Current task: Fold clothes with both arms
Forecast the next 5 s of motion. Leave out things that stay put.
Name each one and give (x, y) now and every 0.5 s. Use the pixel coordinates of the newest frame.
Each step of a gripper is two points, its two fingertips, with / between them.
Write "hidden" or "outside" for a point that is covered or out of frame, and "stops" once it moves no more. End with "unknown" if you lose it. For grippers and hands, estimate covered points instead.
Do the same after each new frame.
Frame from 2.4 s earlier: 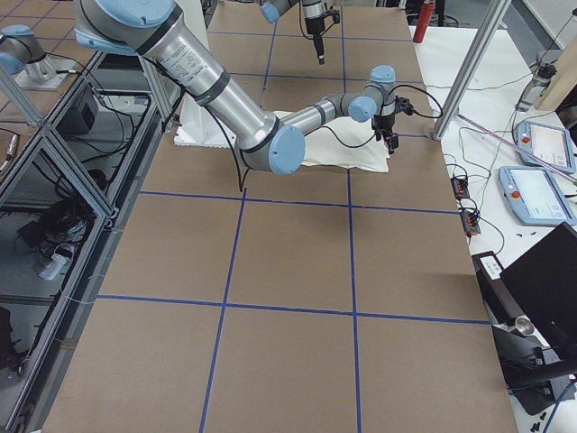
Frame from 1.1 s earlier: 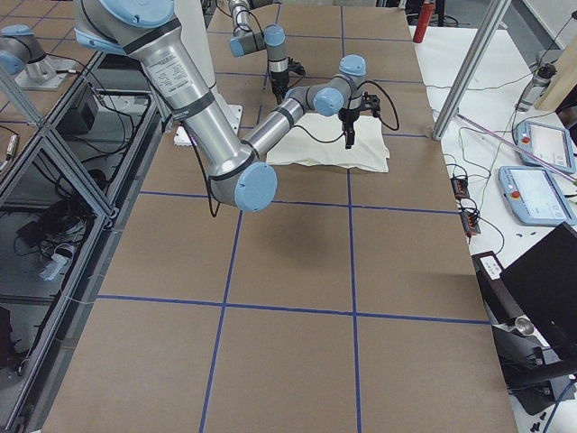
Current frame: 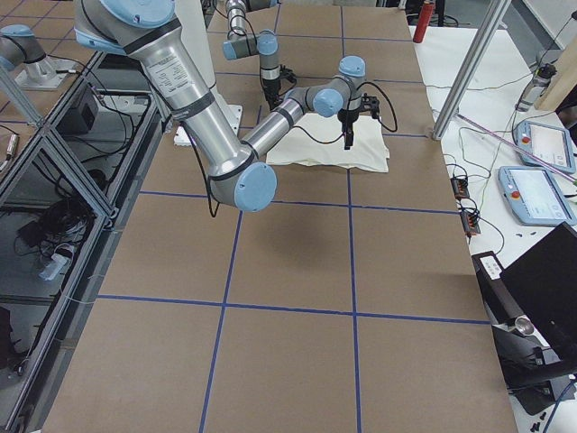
robot's right gripper: (344, 133)/(347, 149) (344, 133)/(347, 150) (344, 133)/(347, 150) (344, 134)/(347, 151) (344, 135)/(347, 152) (344, 135)/(347, 152) (344, 136)/(347, 152) (339, 134)/(339, 151) (304, 129)/(297, 144) (279, 140)/(268, 154) (275, 146)/(263, 160)

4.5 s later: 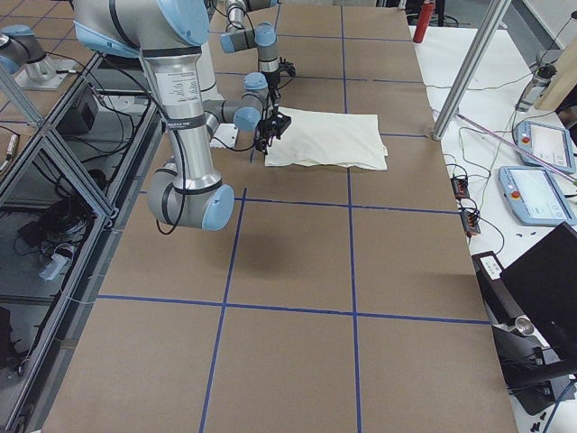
white cloth garment: (325, 139) (325, 139) (325, 139) (326, 139) (326, 138) (321, 134) (317, 131) (311, 127) (302, 124) (314, 126) (321, 127)
robot's left gripper: (276, 111)/(276, 111) (276, 111)/(276, 111) (276, 111)/(276, 111) (275, 111)/(276, 111) (275, 111)/(276, 111) (275, 111)/(276, 111) (273, 108)/(273, 108) (253, 100)/(253, 101) (252, 86)/(252, 86) (288, 88)/(288, 88) (324, 86)/(324, 86)
robot's right gripper: (278, 140)/(267, 154) (275, 146)/(263, 160) (278, 148)/(266, 161) (278, 150)/(266, 163) (276, 153)/(270, 158) (276, 151)/(276, 151) (277, 143)/(277, 143) (262, 128)/(262, 129) (264, 120)/(264, 120) (305, 118)/(305, 118) (338, 123)/(338, 123)

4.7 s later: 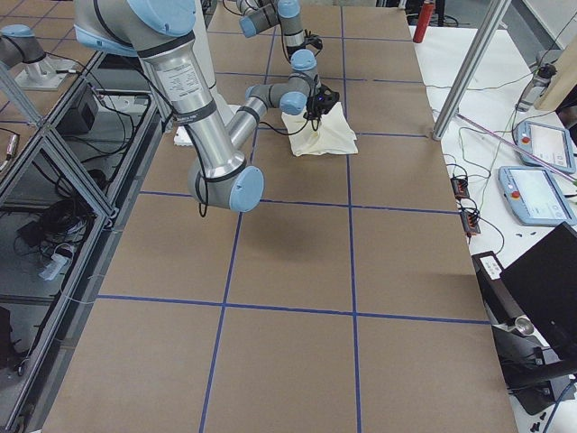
white cloth garment: (318, 127) (323, 127) (328, 128) (333, 128) (334, 129) (333, 129) (331, 130) stops
robot's left gripper: (304, 88)/(304, 88) (329, 88)/(329, 88) (337, 92)/(341, 96) (337, 86)/(344, 91) (327, 98)/(331, 99) (324, 108)/(328, 107) (308, 113)/(310, 111) (292, 105)/(294, 102) (289, 95)/(290, 92) (324, 64)/(323, 64) (357, 13)/(354, 21)
robot's right gripper: (320, 120)/(319, 120) (345, 125)/(345, 126) (354, 130)/(349, 135) (362, 124)/(351, 139) (366, 127)/(357, 145) (367, 128)/(360, 145) (369, 128)/(362, 146) (370, 129)/(363, 146) (370, 131)/(363, 149) (365, 154)/(362, 174) (360, 206)/(364, 229)

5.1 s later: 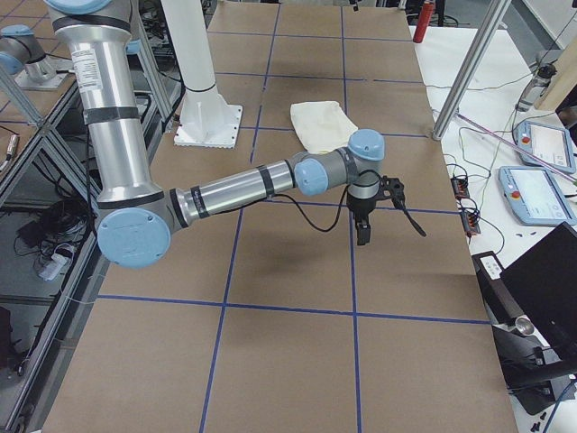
robot's left gripper: (359, 4)/(356, 13) outside outside outside outside stops
robot's right gripper: (356, 218)/(361, 242) (324, 262)/(329, 292) (313, 267)/(317, 297) (302, 275)/(304, 305) (300, 276)/(301, 307) (294, 276)/(294, 308) (296, 270)/(293, 303) (303, 256)/(298, 288) (303, 255)/(298, 287) (302, 258)/(297, 290) (300, 265)/(293, 297)

